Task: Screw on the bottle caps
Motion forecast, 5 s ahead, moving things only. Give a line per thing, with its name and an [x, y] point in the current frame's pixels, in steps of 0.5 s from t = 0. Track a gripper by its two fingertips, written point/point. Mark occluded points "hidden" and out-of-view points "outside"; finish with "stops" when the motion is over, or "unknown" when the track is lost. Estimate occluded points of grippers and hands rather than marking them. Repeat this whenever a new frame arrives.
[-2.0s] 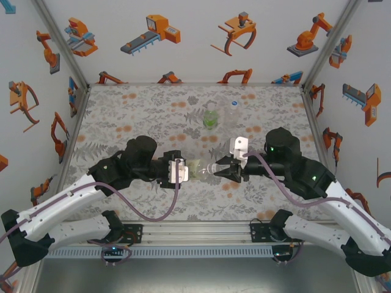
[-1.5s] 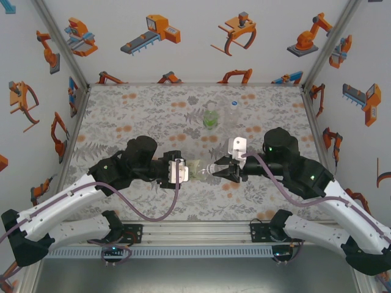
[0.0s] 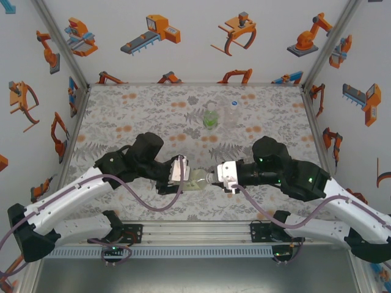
clear bottle with pale yellow label: [188, 180] [187, 179] [187, 176] [188, 173] [189, 171] [193, 169] [193, 167] [187, 160] [179, 152] [175, 148] [170, 145]
white bottle cap: [212, 178] [210, 176] [209, 174] [208, 171] [208, 168] [213, 164] [222, 204] [224, 214] [224, 214] [224, 212] [221, 201]
robot's left gripper: [192, 175]/[189, 191] [190, 175]/[188, 191] [188, 170]/[187, 186] [188, 165]/[187, 181] [187, 164]/[187, 180] [195, 162]/[195, 178] [194, 160]/[195, 176] [186, 148]/[190, 163] [176, 138]/[183, 151] stops
robot's right gripper: [208, 184]/[207, 173] [205, 183]/[204, 173] [202, 168]/[207, 162] [205, 156]/[210, 158] [207, 155]/[211, 160] [215, 140]/[225, 144] [222, 139]/[232, 140] [224, 156]/[233, 156] [215, 191]/[224, 189] [215, 202]/[224, 200] [216, 200]/[223, 199]

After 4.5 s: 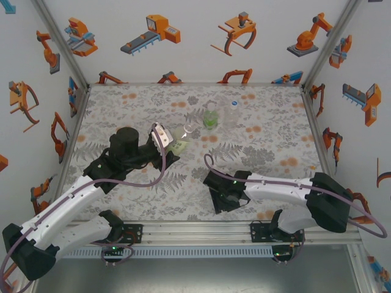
clear bottle with pale yellow label: [175, 148] [170, 145] [165, 146] [163, 150] stops
white bottle cap: [224, 212] [221, 201] [216, 187] [212, 176] stops
robot's left gripper: [175, 138]/[183, 151] [175, 138]/[183, 150] [162, 135]/[172, 141] [158, 142]/[168, 147] [163, 142]/[171, 147] stops
robot's right gripper: [215, 202]/[224, 200] [216, 200]/[223, 199] [209, 173]/[216, 172] [207, 168]/[213, 167] [206, 166]/[214, 165] [205, 165]/[212, 164] [205, 166]/[213, 165] [205, 168]/[213, 167] [204, 163]/[214, 162] [205, 166]/[216, 165] [206, 168]/[215, 167]

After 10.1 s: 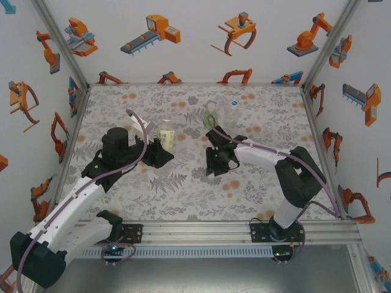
clear bottle with pale yellow label: [164, 149] [164, 149] [164, 149] [164, 149] [163, 149] [163, 149] [163, 149] [163, 149] [163, 149] [166, 151] [181, 167]
robot's left gripper: [163, 140]/[172, 146] [163, 140]/[172, 146] [163, 140]/[172, 146] [163, 140]/[171, 145] [163, 140]/[171, 146] [162, 141]/[171, 146] [162, 141]/[171, 146] [162, 141]/[171, 146] [162, 141]/[171, 146] [167, 142]/[175, 149] [185, 158]/[188, 173]
robot's right gripper: [207, 165]/[214, 165] [206, 165]/[214, 166] [206, 165]/[209, 165] [207, 164]/[211, 166] [210, 161]/[217, 164] [202, 163]/[212, 163] [202, 167]/[210, 166] [203, 167]/[211, 166] [203, 167]/[211, 166] [204, 163]/[211, 162] [211, 143]/[218, 140]

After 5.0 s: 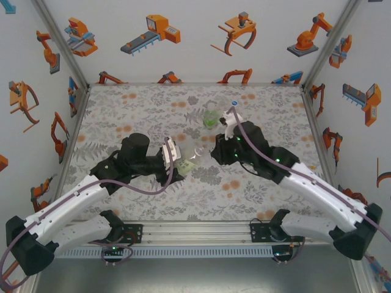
clear bottle with pale yellow label: [181, 167] [185, 168] [185, 170] [185, 173] [185, 176] [186, 180] [186, 183] [184, 184] [183, 186] [181, 184] [180, 179]
white bottle cap: hidden [214, 161] [208, 164] [208, 167] [209, 170] [211, 173] [211, 175] hidden hidden hidden [200, 174]
robot's left gripper: [185, 158]/[188, 173] [189, 161]/[190, 177] [188, 164]/[189, 180] [189, 167]/[189, 183] [192, 170]/[190, 186] [193, 175]/[190, 190] [194, 178]/[191, 193] [194, 181]/[190, 195] [190, 180]/[187, 195] [186, 178]/[185, 193] [182, 174]/[183, 188]
robot's right gripper: [211, 143]/[218, 140] [209, 160]/[212, 151] [203, 165]/[204, 155] [203, 170]/[203, 160] [206, 176]/[204, 166] [208, 184]/[204, 174] [209, 188]/[205, 179] [211, 192]/[206, 183] [204, 190]/[200, 180] [194, 175]/[196, 167] [198, 159]/[202, 161]

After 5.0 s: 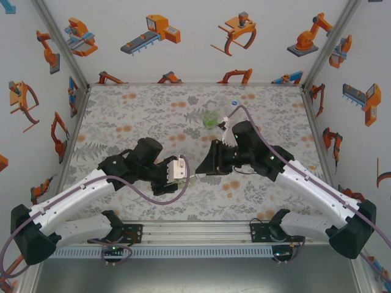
clear bottle with pale yellow label: [180, 179] [181, 176] [185, 170] [185, 170] [184, 169] [184, 168] [184, 168] [184, 169] [186, 173] [186, 177] [185, 178]
white bottle cap: [200, 174] [200, 170] [206, 163] [206, 162] [205, 158] [205, 157] [205, 157] [206, 158] [209, 164] [211, 170] [208, 171]
robot's left gripper: [182, 174]/[183, 188] [182, 170]/[183, 185] [189, 163]/[190, 178] [189, 164]/[190, 179] [185, 160]/[188, 175] [185, 160]/[188, 174] [185, 160]/[188, 175] [187, 161]/[189, 175] [192, 166]/[191, 182] [193, 172]/[191, 188] [193, 173]/[191, 189]
robot's right gripper: [198, 159]/[202, 161] [201, 157]/[205, 161] [203, 146]/[212, 151] [211, 144]/[220, 139] [206, 140]/[215, 143] [205, 141]/[213, 146] [206, 143]/[211, 146] [205, 143]/[210, 143] [207, 160]/[208, 151] [211, 173]/[209, 163] [208, 173]/[206, 163]

